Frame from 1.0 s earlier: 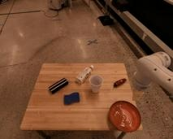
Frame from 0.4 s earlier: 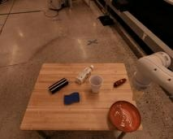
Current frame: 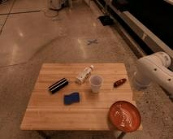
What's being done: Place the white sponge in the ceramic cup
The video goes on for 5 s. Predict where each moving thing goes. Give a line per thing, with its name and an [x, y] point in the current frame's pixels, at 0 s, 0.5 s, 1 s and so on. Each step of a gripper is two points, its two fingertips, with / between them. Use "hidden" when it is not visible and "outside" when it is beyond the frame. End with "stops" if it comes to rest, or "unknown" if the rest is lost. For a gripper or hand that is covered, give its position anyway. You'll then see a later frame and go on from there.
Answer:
robot's right gripper: [131, 97]/[127, 81] [131, 97]/[127, 81] [131, 97]/[127, 81] [123, 93]/[118, 78] [110, 88]/[103, 74] [95, 90]/[87, 76] [83, 96]/[74, 83] [77, 98]/[69, 87] [73, 99]/[66, 88] [72, 101]/[66, 89] [72, 102]/[68, 92]

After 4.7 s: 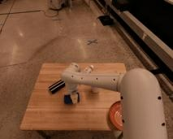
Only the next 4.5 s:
blue sponge: [72, 98] [71, 98] [71, 97] [72, 91] [75, 82] [84, 76] [90, 75] [92, 76] [93, 78] [94, 79]
robot's right gripper: [72, 102]/[67, 90] [71, 100]/[68, 93] [69, 95]/[68, 94] [70, 88]/[70, 87] [74, 79]/[73, 78] [83, 73]/[83, 72] [88, 74]/[87, 72] [91, 80]/[89, 69] [93, 82]/[91, 68] [93, 83]/[91, 68]

